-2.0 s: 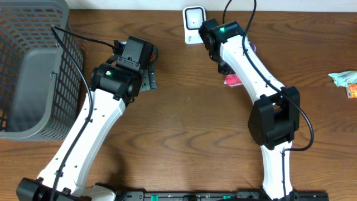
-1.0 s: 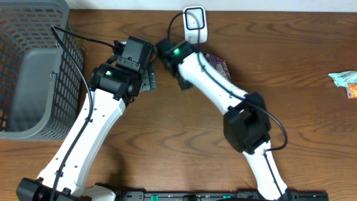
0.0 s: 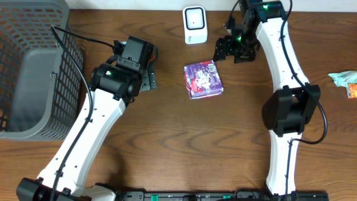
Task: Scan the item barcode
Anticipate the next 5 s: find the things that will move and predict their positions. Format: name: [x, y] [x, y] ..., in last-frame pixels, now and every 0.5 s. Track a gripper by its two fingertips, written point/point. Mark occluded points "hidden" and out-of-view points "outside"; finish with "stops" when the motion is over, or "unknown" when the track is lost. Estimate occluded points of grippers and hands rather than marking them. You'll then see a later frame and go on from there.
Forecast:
purple and red packet: [203, 80] [203, 80] [211, 77] [223, 73] [224, 74] [219, 74] [219, 74] [219, 74] [207, 74] [195, 73] [187, 63]
right gripper: [215, 59]/[240, 60] [214, 77]/[227, 77] [220, 78]/[223, 75] [227, 70]/[232, 68] [214, 75]/[227, 71] [187, 77]/[215, 74] [220, 63]/[243, 60] [229, 66]/[237, 67] [217, 69]/[223, 69] [206, 72]/[209, 71] [198, 66]/[200, 65]

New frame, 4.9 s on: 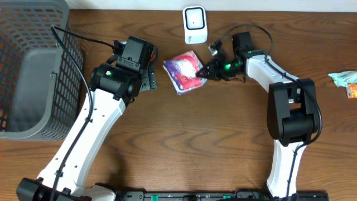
purple and red packet: [185, 73] [195, 25] [197, 18] [241, 35] [297, 58] [319, 67] stops
right gripper: [196, 75]/[199, 73] [204, 32]/[206, 34] [203, 27]/[205, 30] [249, 38]/[252, 41] [308, 52]/[311, 55] [298, 54]/[302, 59] [241, 49]/[249, 56] [191, 47]/[200, 56] [163, 58]/[168, 70] [151, 67]/[154, 76] [149, 74]/[151, 79]

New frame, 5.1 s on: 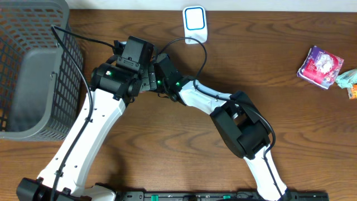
orange-red candy bar: hidden hidden [194, 80] [229, 78] [237, 76] [242, 78] [243, 79] [243, 79] [244, 79] [244, 80] [227, 73]
right gripper: [148, 76]/[151, 79] [167, 82]/[169, 81] [195, 87]/[198, 84] [229, 85]/[232, 82] [226, 82]/[233, 77] [215, 80]/[233, 73] [234, 67]/[258, 69] [233, 65]/[257, 70] [226, 77]/[246, 75] [232, 80]/[242, 77] [221, 72]/[227, 69]

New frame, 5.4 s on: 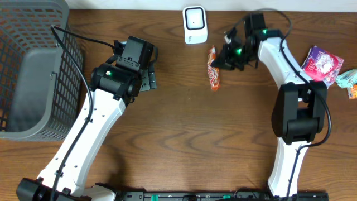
orange-red candy bar: [213, 68] [214, 86] [214, 86] [215, 85] [212, 73] [203, 45] [196, 23] [244, 33] [318, 67] [333, 92] [324, 100]
right gripper: [211, 65]/[215, 63] [221, 80]/[231, 85] [221, 74]/[238, 78] [215, 81]/[226, 81] [208, 75]/[215, 73] [200, 49]/[206, 47] [193, 29]/[199, 28] [241, 36]/[246, 35] [315, 61]/[320, 62] [337, 69]/[350, 77] [325, 63]/[348, 82]

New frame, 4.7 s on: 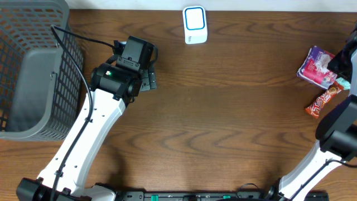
right gripper: [331, 68]/[350, 80] [320, 59]/[347, 84] [269, 112]/[301, 116] [267, 121]/[298, 127] [263, 122]/[296, 123] [260, 123]/[295, 118] [255, 124]/[290, 118] [249, 125]/[281, 121] [248, 120]/[281, 115] stops

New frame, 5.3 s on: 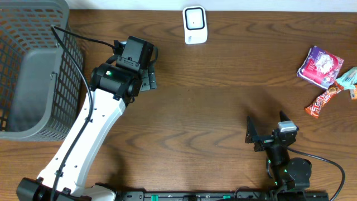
left gripper: [120, 75]/[150, 83] [120, 75]/[150, 83] [120, 75]/[150, 83] [120, 75]/[150, 83] [120, 75]/[150, 83] [120, 75]/[150, 83] [120, 75]/[150, 83] [120, 75]/[150, 83] [114, 91]/[144, 98] [104, 114]/[136, 118] [96, 132]/[129, 134]

